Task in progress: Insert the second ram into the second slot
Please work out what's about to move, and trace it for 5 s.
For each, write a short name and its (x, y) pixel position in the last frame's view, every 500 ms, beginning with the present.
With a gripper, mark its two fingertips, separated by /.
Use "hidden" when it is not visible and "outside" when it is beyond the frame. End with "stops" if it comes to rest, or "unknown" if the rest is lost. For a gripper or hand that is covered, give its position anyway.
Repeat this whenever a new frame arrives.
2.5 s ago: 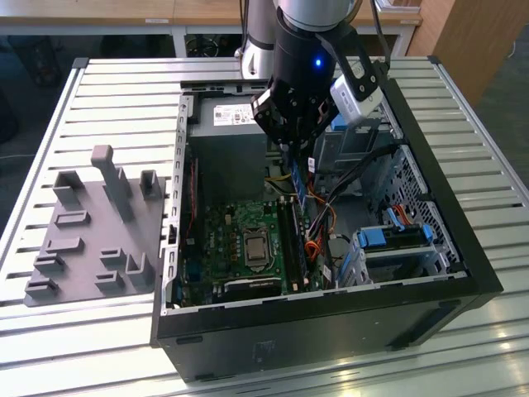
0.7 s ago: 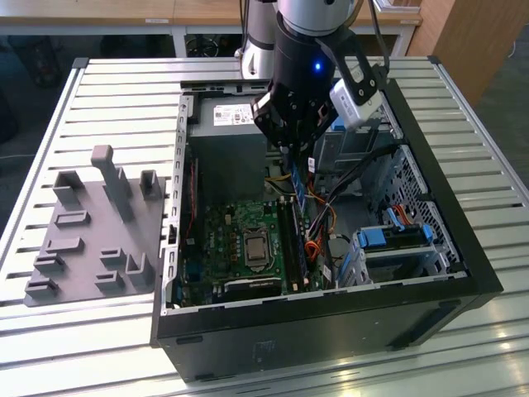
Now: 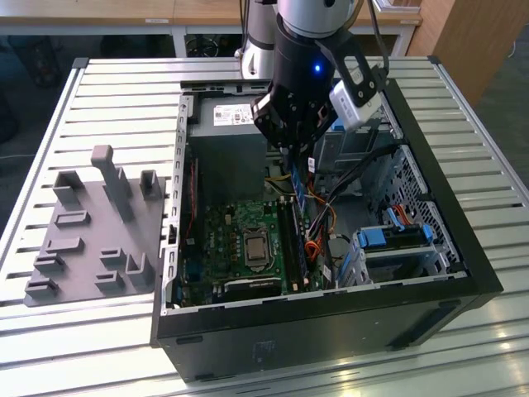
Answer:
blue RAM stick: (293, 170) (293, 170) (293, 171) (293, 172) (293, 173) (293, 176) (292, 179) (292, 182) (292, 187) (291, 192) (290, 197)
black robot gripper: (289, 167)/(296, 165) (289, 168)/(296, 166) (289, 168)/(296, 167) (289, 169)/(296, 168) (289, 171)/(296, 169) (289, 173)/(295, 172) (288, 175)/(295, 175) (288, 179)/(295, 178) (288, 184)/(294, 183) (287, 189)/(294, 188) (287, 193)/(293, 193)

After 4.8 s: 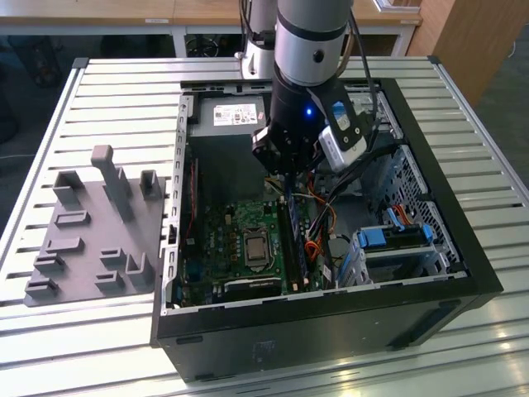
blue RAM stick: (290, 195) (290, 199) (290, 203) (290, 207) (290, 210) (290, 211) (290, 213) (290, 214) (290, 216) (290, 219) (290, 221)
black robot gripper: (287, 192)/(293, 191) (287, 196)/(293, 195) (286, 199)/(293, 198) (286, 203)/(293, 202) (286, 206)/(293, 205) (286, 207)/(293, 206) (286, 209)/(293, 208) (286, 210)/(293, 209) (286, 212)/(293, 211) stops

